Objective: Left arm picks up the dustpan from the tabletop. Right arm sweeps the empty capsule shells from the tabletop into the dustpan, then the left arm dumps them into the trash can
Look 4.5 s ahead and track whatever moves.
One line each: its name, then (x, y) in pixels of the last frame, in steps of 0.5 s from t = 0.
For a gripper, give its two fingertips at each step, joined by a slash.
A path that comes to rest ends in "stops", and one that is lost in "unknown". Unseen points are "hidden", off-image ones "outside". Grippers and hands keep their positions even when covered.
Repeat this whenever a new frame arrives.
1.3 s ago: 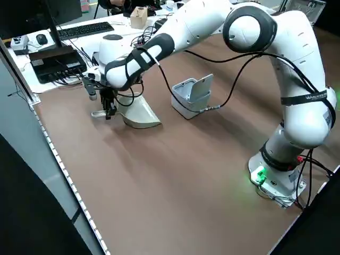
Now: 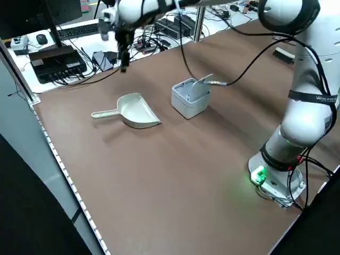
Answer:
black two-finger robot gripper: (123, 72)/(125, 67) (146, 49)/(149, 45) (161, 32)/(163, 29) (171, 19)/(172, 16) (179, 8)/(180, 6) (183, 5)/(184, 3) outside outside outside outside

